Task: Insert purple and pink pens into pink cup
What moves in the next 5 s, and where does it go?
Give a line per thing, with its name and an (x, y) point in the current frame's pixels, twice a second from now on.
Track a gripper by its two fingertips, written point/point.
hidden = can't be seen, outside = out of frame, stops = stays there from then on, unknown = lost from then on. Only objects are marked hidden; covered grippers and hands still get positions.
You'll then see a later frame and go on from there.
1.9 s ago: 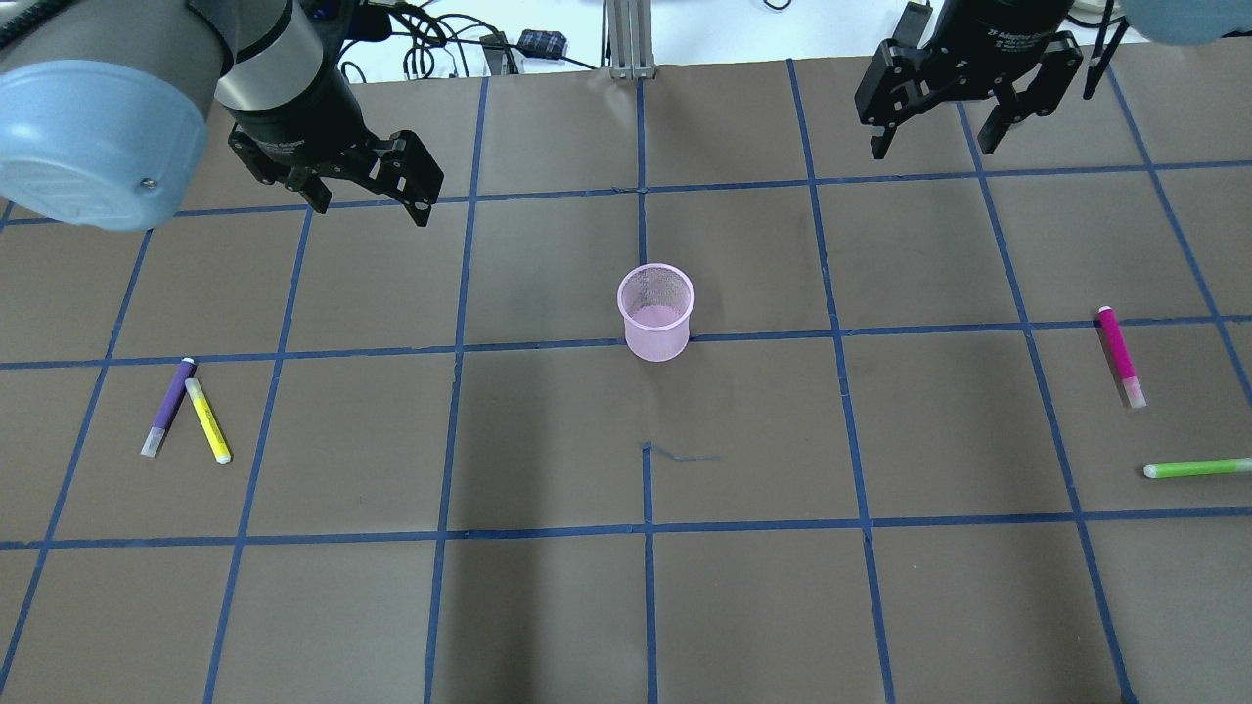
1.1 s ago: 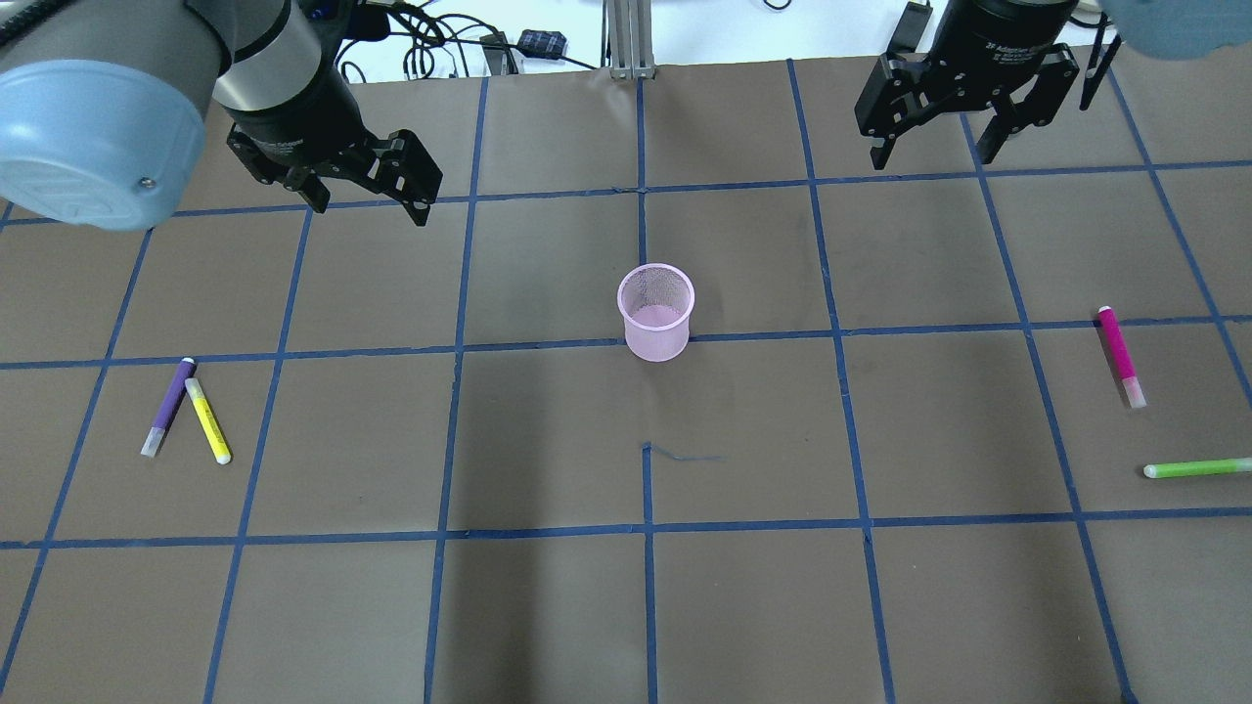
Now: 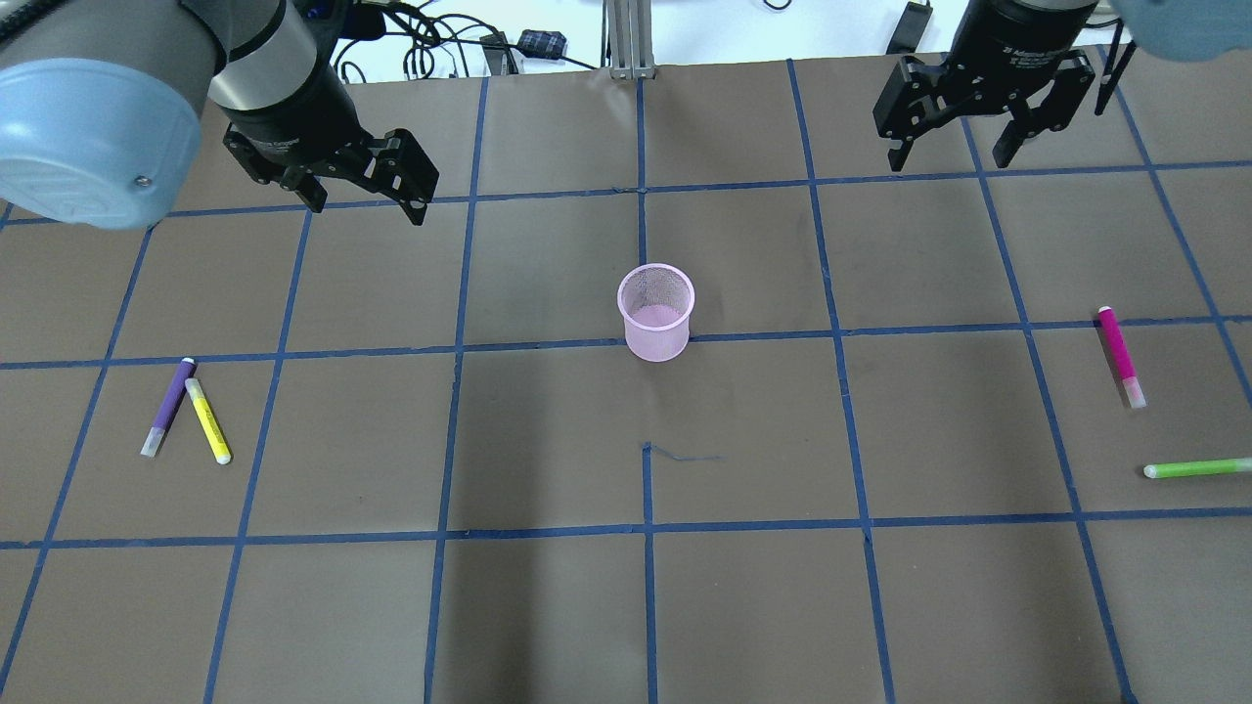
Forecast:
robot's left gripper: (327, 206)/(418, 217) (326, 205)/(417, 216) (326, 205)/(417, 216) (326, 205)/(417, 216) (325, 205)/(416, 216) (325, 205)/(416, 216) (298, 221)/(384, 233) (229, 246)/(300, 267) (188, 275)/(243, 306) (131, 305)/(183, 334) (146, 317)/(201, 334)
robot's right gripper: (895, 165)/(992, 162) (928, 158)/(1025, 160) (889, 164)/(986, 166) (879, 172)/(975, 172) (880, 180)/(974, 179) (881, 187)/(975, 187) (958, 200)/(1044, 200) (1049, 221)/(1127, 221) (1079, 247)/(1150, 245) (1071, 278)/(1139, 275) (1088, 304)/(1146, 300)

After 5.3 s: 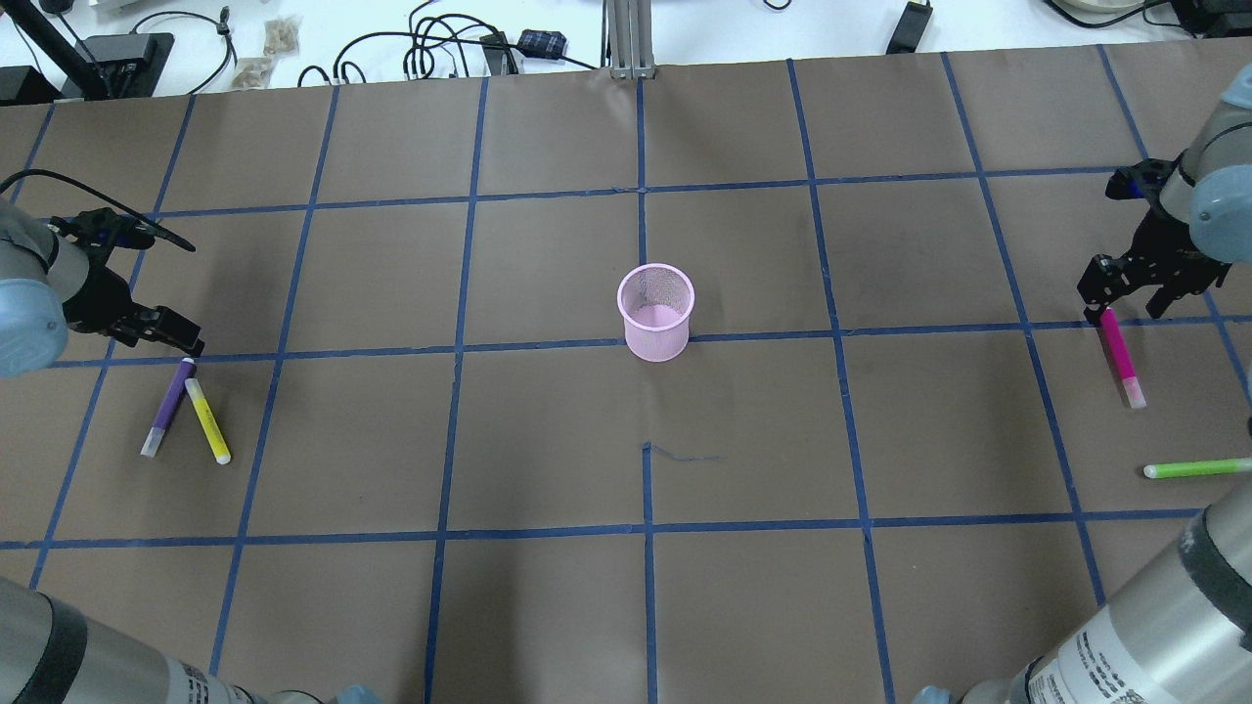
purple pen: (168, 407) (168, 407) (168, 407) (163, 402) (159, 397) (192, 362) (258, 301) (323, 241) (373, 230) (439, 230) (542, 221)
pink pen: (1121, 356) (1124, 355) (1132, 347) (1004, 283) (876, 220) hidden hidden hidden hidden (665, 306) (659, 305)
robot's left gripper: (139, 340)/(199, 349) (138, 362)/(200, 367) (153, 368)/(204, 372) (168, 372)/(197, 374) (179, 370)/(185, 371) (156, 325)/(162, 326) (212, 254)/(218, 255) (326, 198)/(331, 200) (404, 189)/(409, 191) (427, 193)/(432, 195) (555, 181)/(559, 183)
robot's right gripper: (1092, 317)/(1151, 312) (1100, 322)/(1141, 319) (1118, 315)/(1131, 314) (1068, 232)/(1083, 231) (893, 160)/(908, 156) (719, 164)/(733, 160) (660, 200)/(674, 197) (641, 207)/(655, 204) (634, 218)/(659, 214) (657, 190)/(724, 182) (781, 140)/(859, 133)

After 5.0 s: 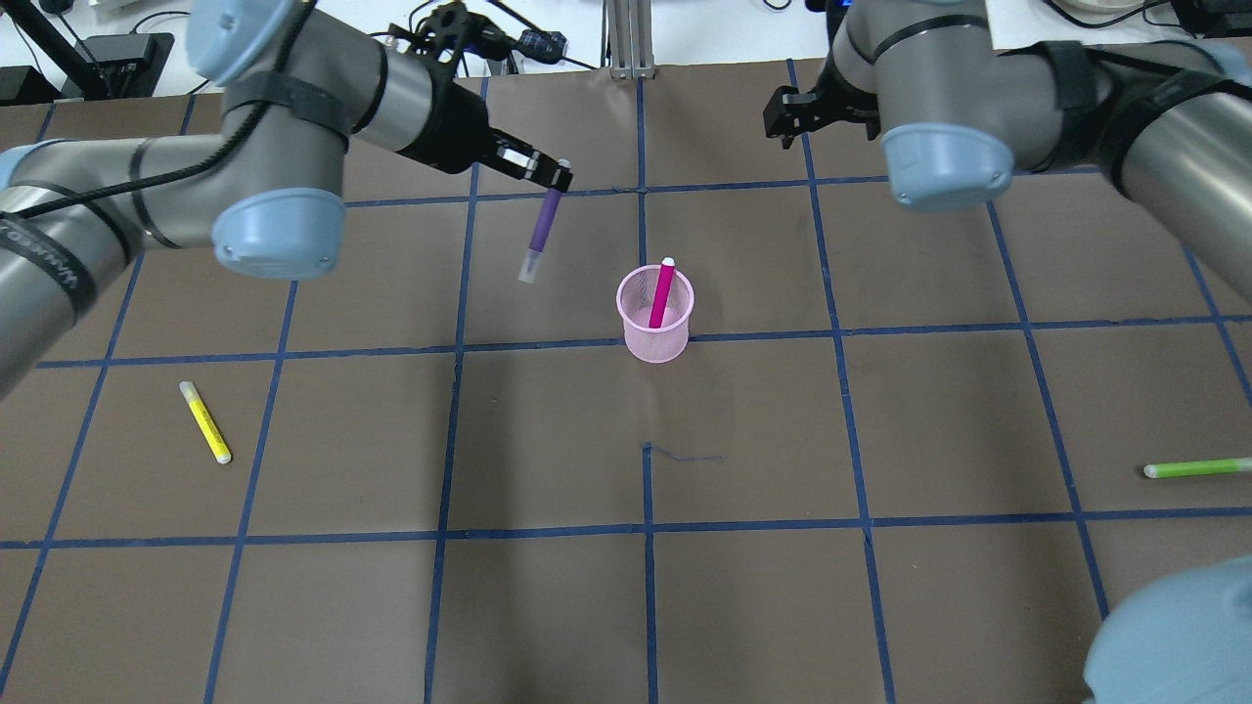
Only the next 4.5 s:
purple pen: (544, 221) (654, 240) (673, 238) (665, 237) (654, 243) (655, 304) stops
robot's left gripper: (558, 181)/(562, 183) (676, 200)/(681, 203) (690, 196)/(695, 199) (689, 204)/(694, 208) (664, 189)/(706, 219) (653, 189)/(709, 217) (587, 173)/(658, 184) (428, 211)/(515, 219) (336, 243)/(433, 246) (314, 240)/(413, 244)
robot's right gripper: (783, 140)/(861, 133) (876, 149)/(957, 137) (903, 176)/(988, 163) (900, 192)/(988, 180) (884, 193)/(973, 182) (881, 194)/(969, 183) (880, 191)/(969, 180) (857, 184)/(948, 173) (849, 195)/(943, 183) (834, 201)/(925, 188)

